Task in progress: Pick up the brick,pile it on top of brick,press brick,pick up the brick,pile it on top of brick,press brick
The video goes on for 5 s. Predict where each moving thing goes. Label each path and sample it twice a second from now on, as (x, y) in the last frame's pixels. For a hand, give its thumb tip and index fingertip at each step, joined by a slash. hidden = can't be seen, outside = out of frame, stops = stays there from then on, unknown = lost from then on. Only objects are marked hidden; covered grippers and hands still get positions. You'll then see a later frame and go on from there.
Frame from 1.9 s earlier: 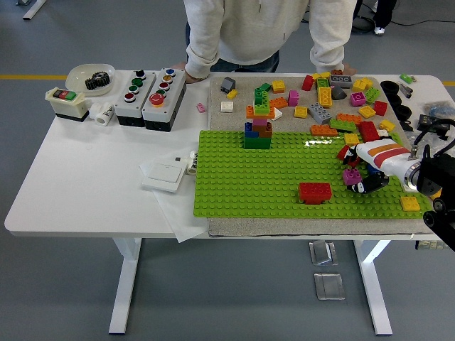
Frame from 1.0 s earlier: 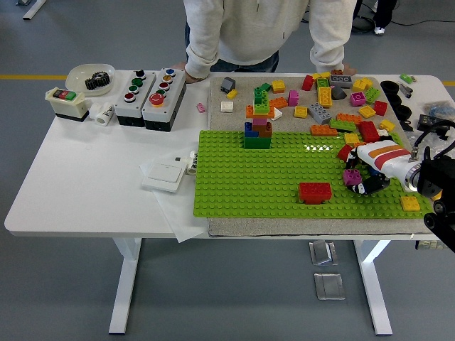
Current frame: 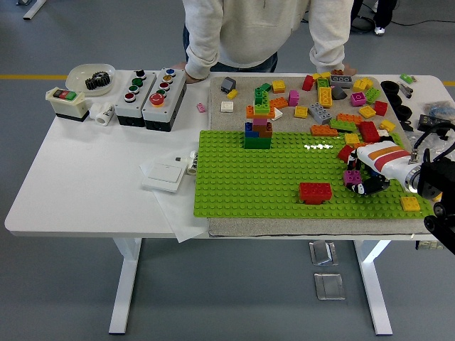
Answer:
pink square brick: (352, 178) (353, 173) (345, 160) (327, 172) (321, 182) (317, 186) stops
white robot hand: (346, 185)/(348, 170) (346, 180)/(350, 164) (338, 166)/(342, 150) (322, 179)/(324, 162) (317, 189)/(318, 173) (312, 192)/(314, 177) stops

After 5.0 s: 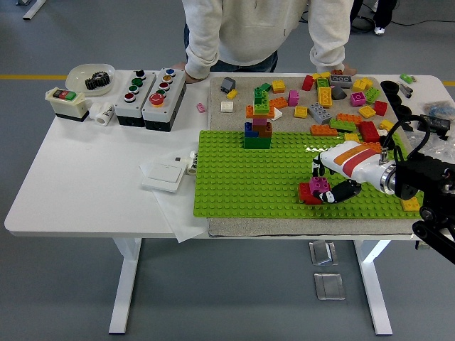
white robot hand: (313, 193)/(315, 177) (311, 193)/(311, 176) (312, 193)/(310, 175) (314, 192)/(311, 170) (312, 195)/(304, 153) (312, 204)/(311, 179) (309, 211)/(308, 189) (310, 211)/(310, 191) (312, 213)/(312, 194) (313, 213)/(314, 196) (313, 215)/(314, 197)

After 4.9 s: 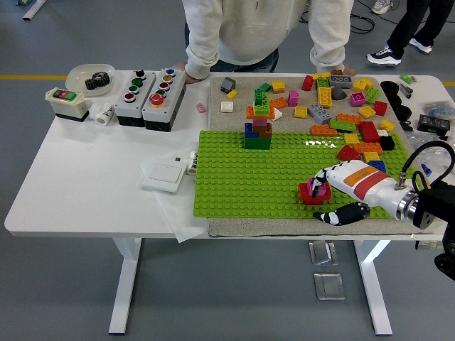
white robot hand: (313, 215)/(314, 197) (313, 215)/(314, 197) (317, 204)/(319, 186) (333, 190)/(336, 169) (361, 183)/(364, 152) (374, 180)/(376, 148) (374, 180)/(380, 156) (373, 179)/(381, 160) (375, 178)/(383, 160) (377, 175)/(384, 159) (370, 171)/(378, 155)

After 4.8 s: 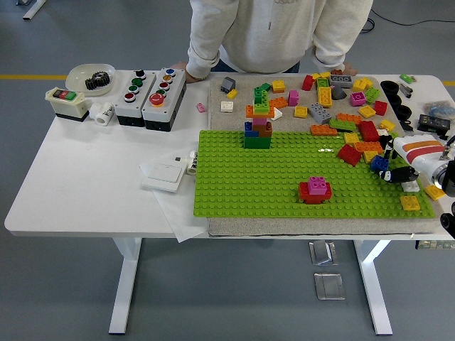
blue square brick: (379, 165) (362, 160) (340, 163) (322, 174) (320, 178) stops
white robot hand: (377, 173)/(385, 158) (359, 168)/(367, 152) (339, 171)/(345, 154) (322, 182)/(325, 166) (319, 186)/(323, 170) stops

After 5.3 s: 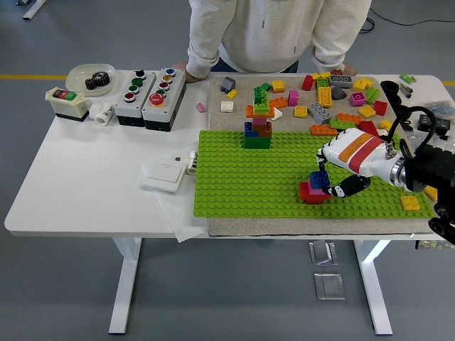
white robot hand: (322, 189)/(322, 170) (327, 191)/(322, 167) (320, 196)/(307, 158) (313, 194)/(299, 152) (313, 191)/(301, 150) (315, 189)/(303, 148) (316, 189)/(305, 148) (316, 187)/(306, 144) (318, 181)/(313, 144) (322, 178)/(324, 157) (323, 182)/(324, 166)

